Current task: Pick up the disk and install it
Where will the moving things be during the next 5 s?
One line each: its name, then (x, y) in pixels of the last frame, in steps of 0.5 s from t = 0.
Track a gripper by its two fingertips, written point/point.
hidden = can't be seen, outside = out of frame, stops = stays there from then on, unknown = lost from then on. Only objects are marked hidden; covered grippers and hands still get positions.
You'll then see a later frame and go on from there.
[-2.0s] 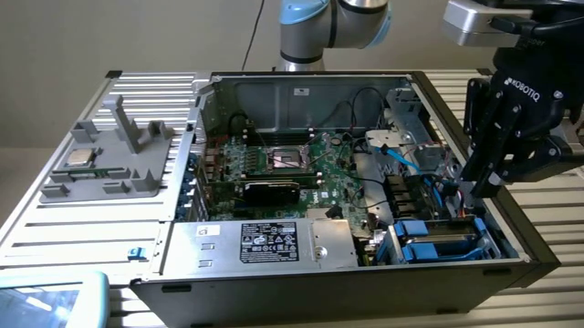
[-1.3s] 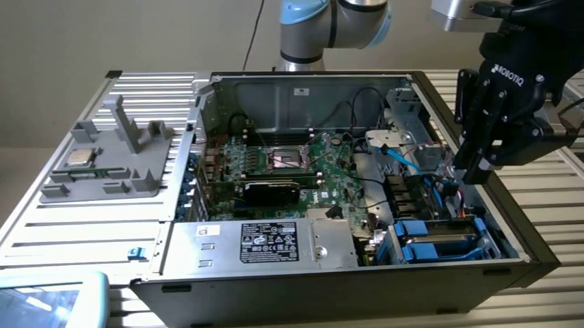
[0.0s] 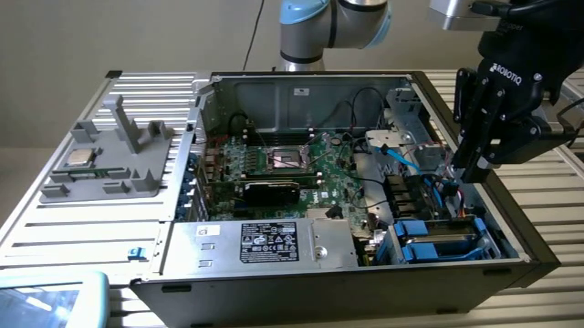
gripper: (462, 167)/(472, 179) (462, 167)/(472, 179) (462, 167)/(471, 179) (457, 164)/(467, 176) (452, 163)/(461, 174) (447, 162)/(456, 173) (447, 164)/(456, 174) (443, 165)/(452, 176) (441, 169)/(450, 180) (442, 173)/(451, 183) (440, 175)/(449, 186)

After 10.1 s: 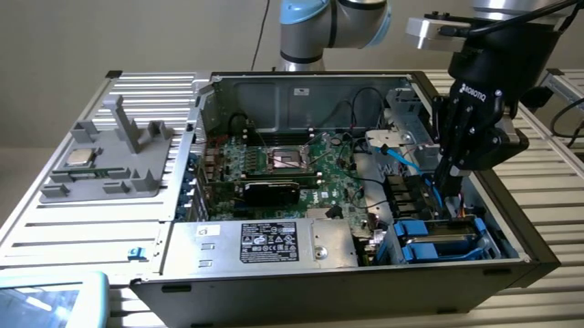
gripper: (443, 185)/(446, 188) (443, 185)/(446, 188) (443, 185)/(446, 188) (440, 186)/(443, 189) (437, 187)/(439, 190) (440, 194)/(442, 198) (441, 198)/(444, 202) (444, 205)/(447, 209) stops

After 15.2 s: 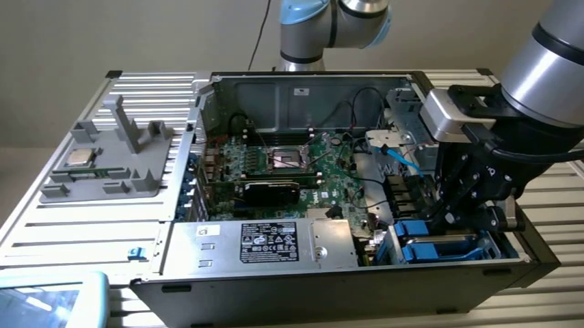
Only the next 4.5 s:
gripper: (438, 218)/(440, 222) (437, 212)/(443, 225) (443, 202)/(451, 217) (453, 191)/(461, 206) (459, 186)/(468, 201) (459, 186)/(468, 201) (459, 186)/(468, 201) (459, 186)/(468, 201) (463, 192)/(464, 194) (466, 193)/(466, 193)

